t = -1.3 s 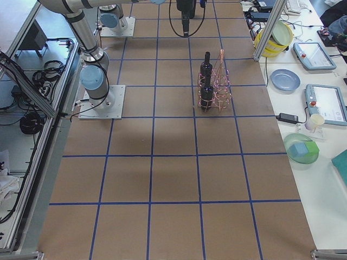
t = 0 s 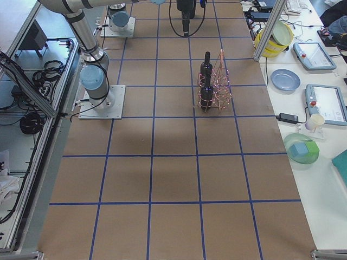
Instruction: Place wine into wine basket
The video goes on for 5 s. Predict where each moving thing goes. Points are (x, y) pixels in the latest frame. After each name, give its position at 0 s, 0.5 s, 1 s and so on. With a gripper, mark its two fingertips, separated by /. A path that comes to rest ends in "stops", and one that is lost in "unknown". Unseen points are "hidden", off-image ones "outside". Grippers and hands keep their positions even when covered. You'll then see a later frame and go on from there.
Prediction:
dark wine bottle: (192, 7) (192, 7) (192, 7) (192, 7) (192, 7) (192, 7) (192, 7) (191, 6) (189, 7) (183, 14) (177, 22)
robot's left gripper: outside outside outside outside outside outside outside outside outside outside (183, 0)/(183, 2)

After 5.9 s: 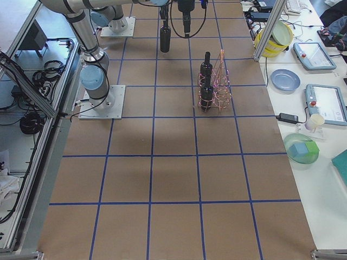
dark wine bottle: (165, 37) (165, 40) (164, 42) (163, 44) stops
robot's left gripper: (167, 22)/(166, 25) (166, 27)/(166, 30) (166, 29)/(165, 31) (165, 29)/(164, 32) (164, 30)/(164, 33) (165, 28)/(164, 33) (170, 19)/(170, 26) outside outside outside outside
robot's right gripper: (187, 28)/(188, 38) (187, 28)/(188, 38) (187, 27)/(188, 38) (187, 26)/(187, 37) (187, 26)/(187, 37) (187, 25)/(187, 36) (187, 24)/(187, 35) (182, 17)/(180, 27) (172, 15)/(168, 23) (166, 23)/(163, 30) (164, 24)/(162, 32)

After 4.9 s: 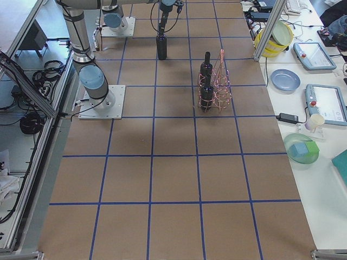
dark wine bottle: (162, 44) (162, 44) (162, 44) (164, 45) (173, 49) (183, 53) (193, 59) (204, 65) (213, 70) (212, 72) (211, 75)
robot's right gripper: (165, 24)/(162, 32) (163, 26)/(161, 33) (162, 29)/(161, 33) (165, 26)/(164, 29) (172, 21)/(172, 25) (181, 30)/(182, 34) (203, 46)/(203, 50) (214, 51)/(214, 55) (214, 53)/(214, 57) (213, 52)/(213, 57) (212, 57)/(212, 61)

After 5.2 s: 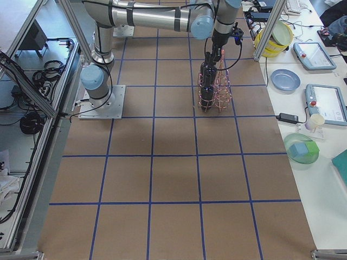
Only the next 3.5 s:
robot's right gripper: (213, 60)/(213, 64) (213, 67)/(214, 71) (214, 64)/(216, 71) (205, 43)/(207, 54) (186, 33)/(186, 44) (185, 30)/(186, 41) (185, 30)/(186, 40) (180, 29)/(181, 40)

